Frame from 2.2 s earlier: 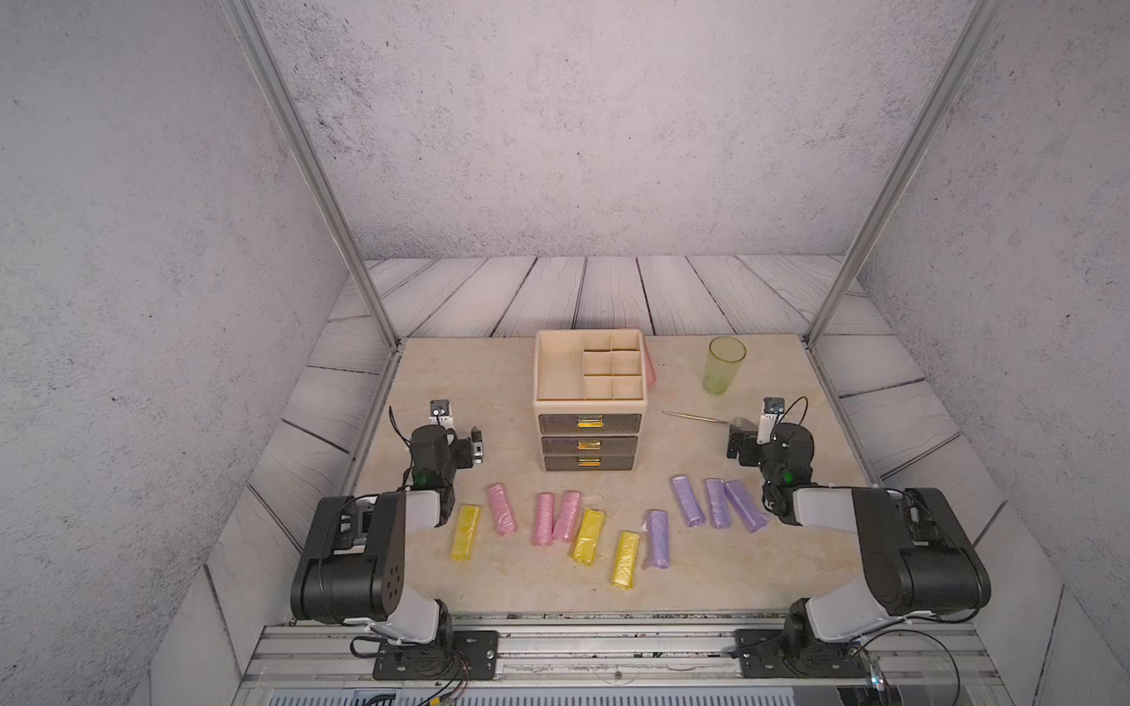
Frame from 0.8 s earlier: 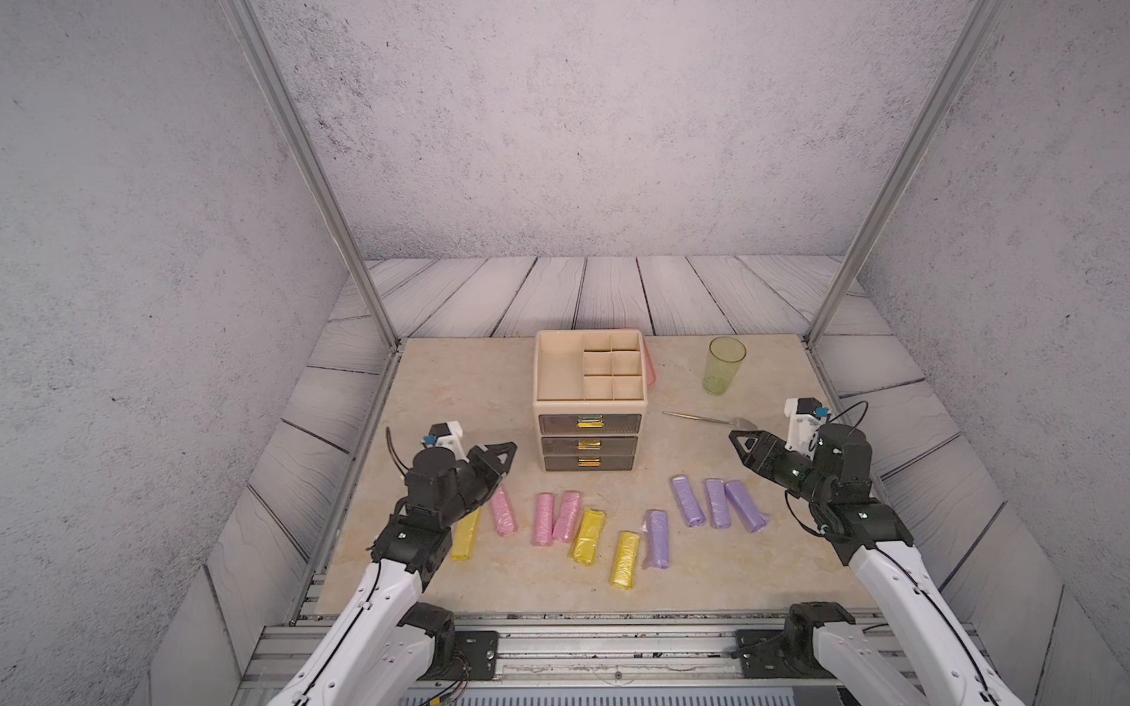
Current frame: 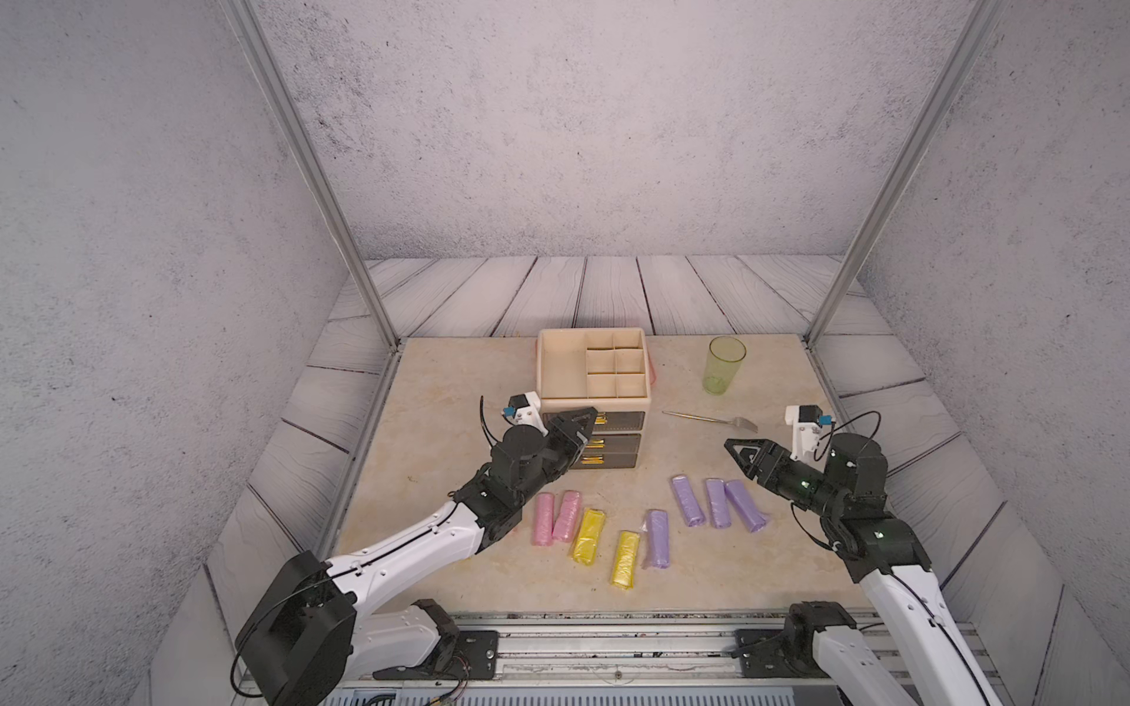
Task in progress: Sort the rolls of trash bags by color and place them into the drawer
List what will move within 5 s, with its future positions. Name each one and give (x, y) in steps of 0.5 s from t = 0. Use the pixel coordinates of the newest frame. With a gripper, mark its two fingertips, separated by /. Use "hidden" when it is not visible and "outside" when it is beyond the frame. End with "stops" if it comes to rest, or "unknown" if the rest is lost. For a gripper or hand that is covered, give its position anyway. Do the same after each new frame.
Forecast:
translucent gray drawer with gold handle: (593, 409) (593, 409) (593, 409) (593, 409) (598, 405) (596, 408) (589, 419) (585, 426) stops
robot's left gripper: (589, 420)/(595, 410) (590, 424)/(597, 411) (590, 424)/(597, 414) (590, 424)/(596, 414) (592, 417)/(595, 412) (595, 417)/(597, 413) (586, 434)/(587, 429) (579, 443)/(580, 439) (580, 442)/(581, 438) (581, 443)/(581, 439) (584, 457)/(585, 453)
robot's right gripper: (727, 442)/(741, 452) (726, 442)/(740, 453) (727, 442)/(741, 453) (726, 443)/(741, 454) (724, 445)/(738, 456) (723, 451)/(737, 463) (721, 452)/(733, 463) (668, 417)/(686, 421) (627, 399)/(650, 401) (623, 392)/(633, 394) (628, 384)/(634, 385)

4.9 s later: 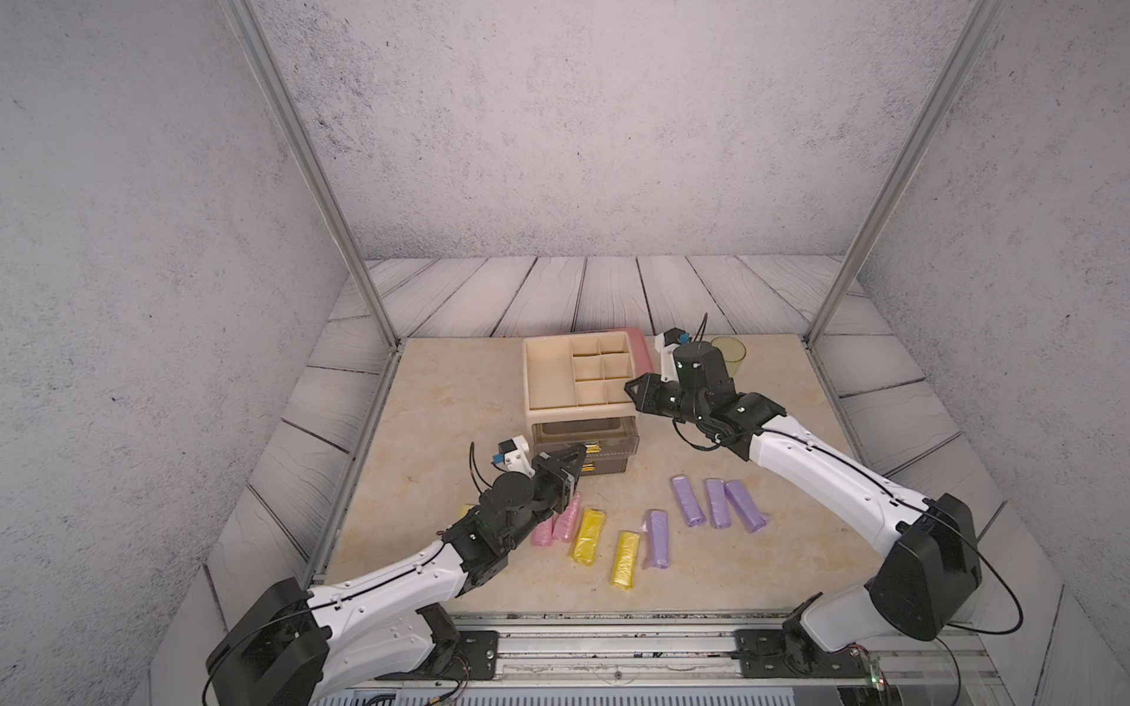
purple trash bag roll: (657, 538) (657, 538) (657, 538) (657, 538) (657, 538) (657, 538) (657, 538) (657, 538) (662, 536) (670, 532) (678, 528)
robot's left gripper: (583, 453)/(584, 448) (584, 463)/(584, 459) (571, 475)/(571, 471) (571, 481)/(573, 468) (559, 499)/(564, 475) (530, 492)/(540, 471) (461, 419)/(507, 410) (427, 395)/(453, 370) (439, 423)/(455, 397) (448, 432)/(462, 407) (451, 433)/(464, 408)
robot's right gripper: (627, 386)/(634, 387) (625, 382)/(631, 384) (621, 377)/(628, 379) (620, 374)/(630, 377) (615, 373)/(642, 380) (620, 370)/(653, 378) (681, 379)/(710, 382) (673, 496)/(696, 496) (651, 532)/(679, 531) (652, 540)/(672, 540) (668, 534)/(677, 533)

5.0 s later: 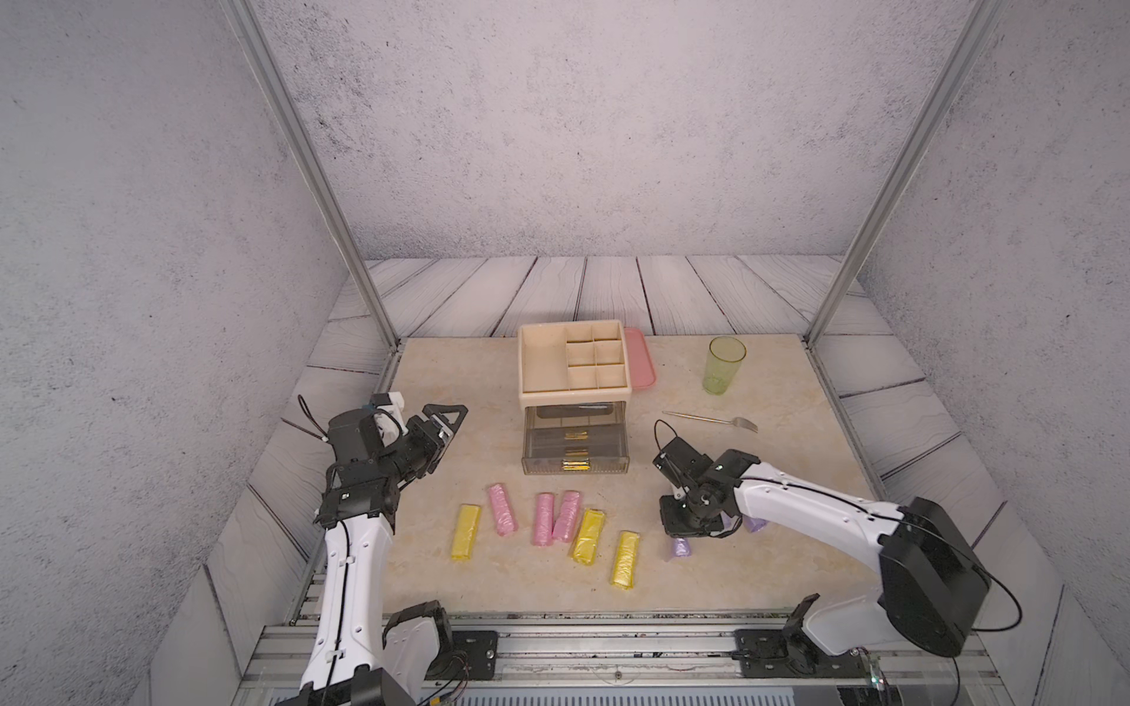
purple trash bag roll: (678, 528) (653, 426) (603, 416) (593, 405) (565, 422) (563, 436) (561, 445) stops
robot's left gripper: (451, 433)/(465, 408) (453, 432)/(466, 407) (455, 432)/(467, 408) (456, 432)/(468, 408) (457, 434)/(468, 409) (458, 436)/(469, 411) (458, 437)/(470, 412) (471, 450)/(484, 426) (484, 483)/(498, 459) stops
robot's right gripper: (670, 530)/(680, 529) (644, 425)/(653, 424) (598, 416)/(606, 416) (587, 407)/(595, 402) (557, 424)/(561, 415) (559, 445)/(565, 425) (550, 423)/(563, 395) (683, 428)/(714, 415) (666, 490)/(696, 481) (671, 494)/(693, 489) (676, 495)/(685, 493)

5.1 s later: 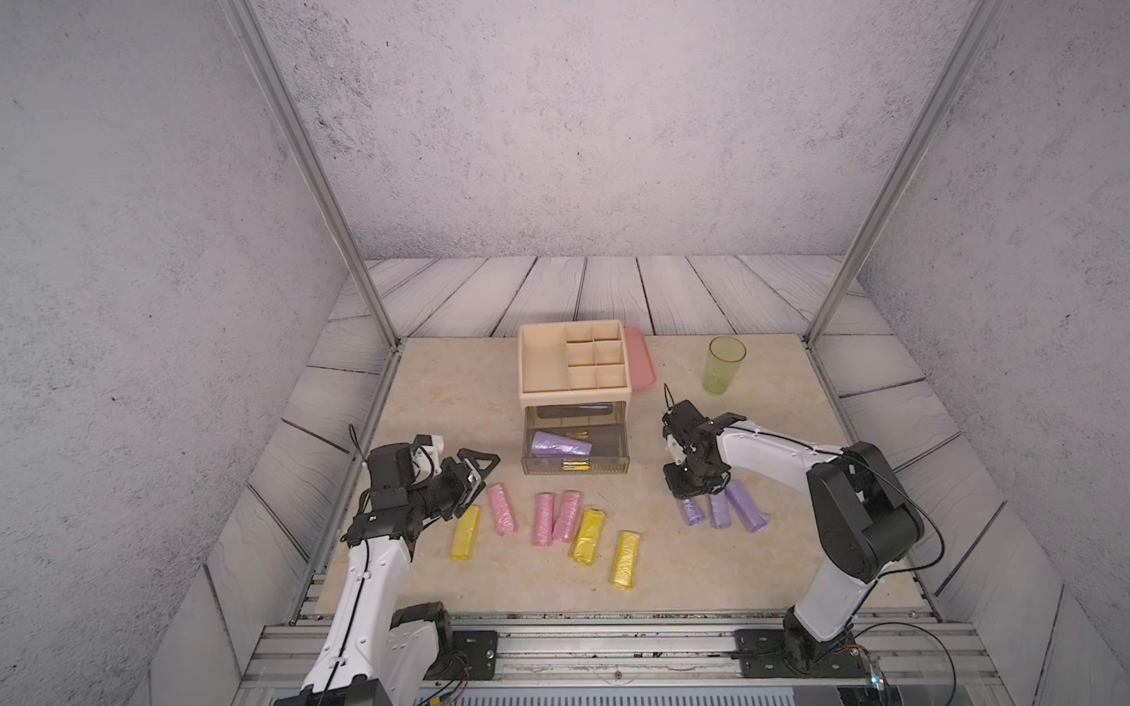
purple trash bag roll: (685, 498) (687, 401) (637, 383) (576, 417) (571, 425) stops
purple trash bag roll: (717, 503) (717, 503) (717, 503) (717, 503) (717, 503) (717, 503) (717, 503) (717, 503) (714, 501) (704, 464) (651, 400)
robot's left gripper: (484, 482)/(499, 458) (484, 450)/(496, 427) (485, 443)/(495, 420) (486, 448)/(495, 423) (486, 448)/(495, 424) (486, 447)/(496, 423) (486, 448)/(496, 425) stops
robot's right gripper: (676, 495)/(685, 492) (678, 394)/(686, 391) (599, 383)/(603, 376) (564, 423)/(566, 412) (564, 430)/(568, 403) (623, 376)/(647, 347) (692, 450)/(717, 445) (699, 495)/(726, 493) (702, 501)/(723, 501) (697, 487)/(707, 487) (648, 379)/(656, 373)

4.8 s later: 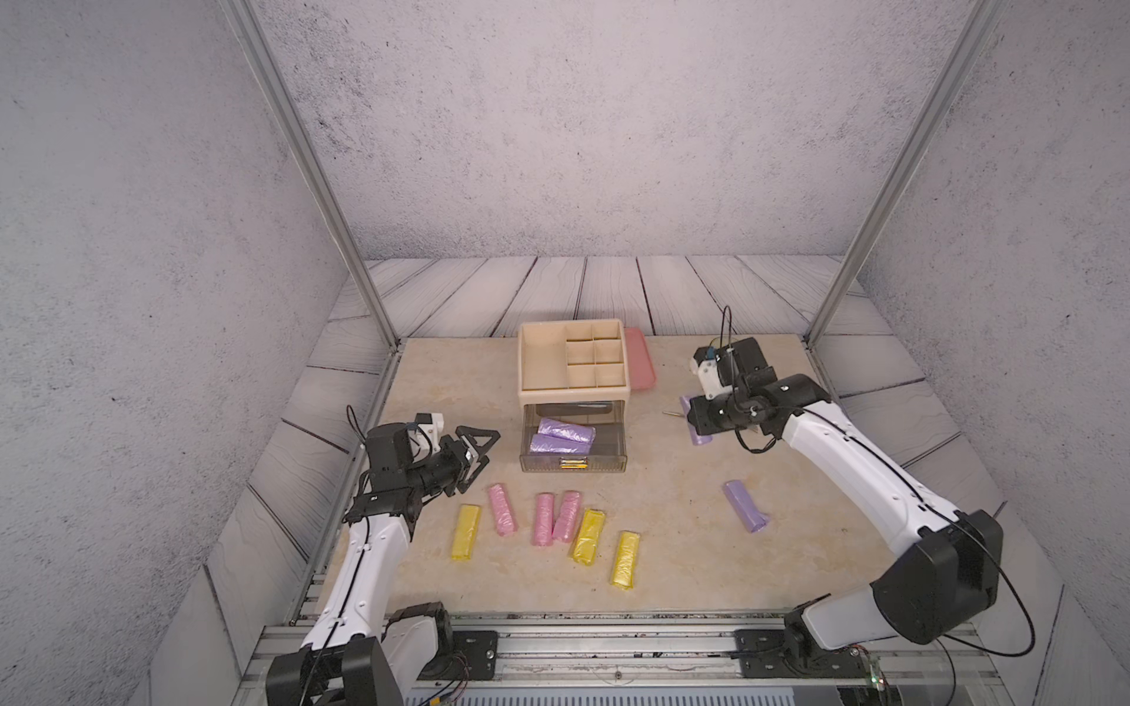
purple trash bag roll: (696, 418) (608, 389) (576, 417) stops
purple trash bag roll: (745, 505) (745, 505) (745, 505) (745, 505) (745, 505) (744, 505) (743, 506) (739, 507) (731, 507) (683, 423) (614, 382)
robot's right gripper: (687, 419)/(696, 417) (594, 396)/(598, 387) (575, 425)/(577, 407) (571, 415)/(575, 385) (634, 395)/(662, 357) (707, 461)/(747, 456) (715, 502)/(755, 507) (720, 495)/(752, 501) (719, 500)/(735, 504) (704, 429)/(712, 429) (595, 371)/(600, 363)

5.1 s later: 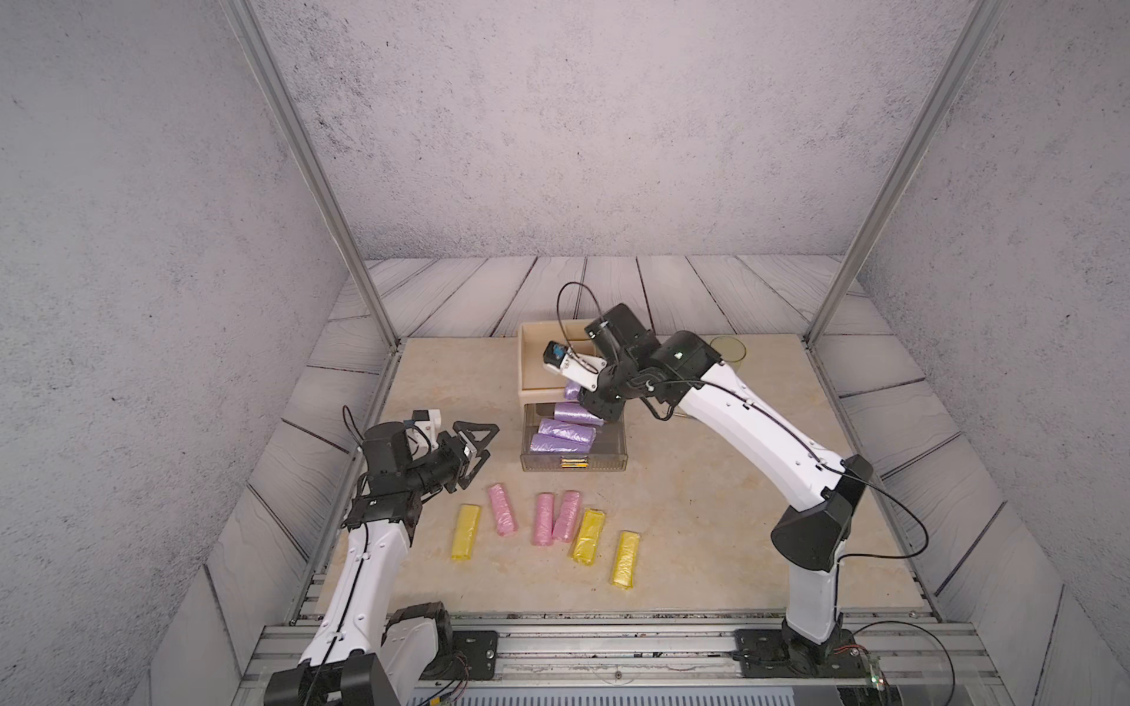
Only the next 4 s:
purple trash bag roll: (591, 397) (572, 417) (576, 415) (579, 416) (581, 417) (581, 417) (580, 416) (575, 415) (570, 414)
robot's left gripper: (489, 452)/(497, 428) (490, 454)/(499, 430) (490, 454)/(499, 430) (486, 443)/(493, 427) (481, 353)/(501, 342) (515, 349)/(538, 347) (526, 356)/(529, 356) stops
robot's right gripper: (579, 400)/(583, 391) (570, 426)/(573, 403) (567, 405)/(572, 388) (604, 424)/(607, 420) (592, 478)/(598, 472) (580, 482)/(585, 476) (568, 479)/(572, 476) (569, 476)/(573, 473) (572, 469)/(578, 466)

